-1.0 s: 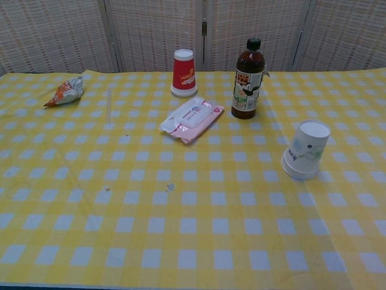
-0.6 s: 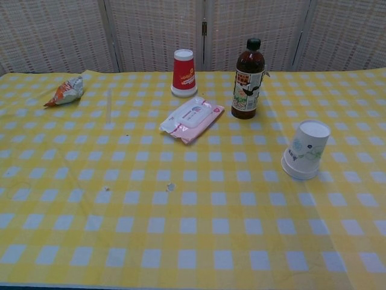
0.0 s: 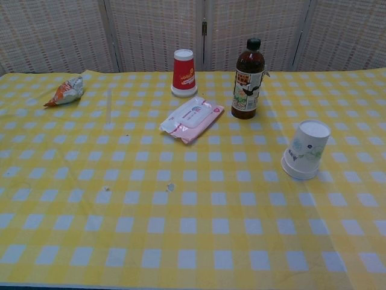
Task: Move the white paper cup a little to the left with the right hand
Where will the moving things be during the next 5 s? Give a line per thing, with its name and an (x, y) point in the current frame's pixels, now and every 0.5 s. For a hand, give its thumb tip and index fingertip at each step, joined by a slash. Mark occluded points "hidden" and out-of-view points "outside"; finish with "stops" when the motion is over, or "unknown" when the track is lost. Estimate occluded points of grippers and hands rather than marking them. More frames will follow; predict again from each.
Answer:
white paper cup: (308, 147) (308, 147) (308, 147) (308, 147) (308, 147) (308, 147) (308, 146) (309, 141) (313, 118) (295, 112) (269, 137)
right robot hand: outside outside (366, 147)/(321, 94) (336, 144)/(296, 100) (327, 144)/(293, 112) (323, 141)/(296, 119) (321, 138)/(299, 123) (323, 134)/(301, 118) (333, 108)/(307, 91) (315, 101)/(288, 84) (283, 127)/(261, 112)

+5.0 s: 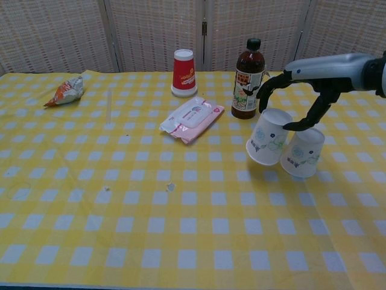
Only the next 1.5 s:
white paper cup: (269, 137) (269, 146) (270, 151) (269, 155)
right robot hand: (283, 127)/(261, 112) (282, 136)/(261, 122) (281, 142)/(261, 127) (282, 142)/(258, 123)

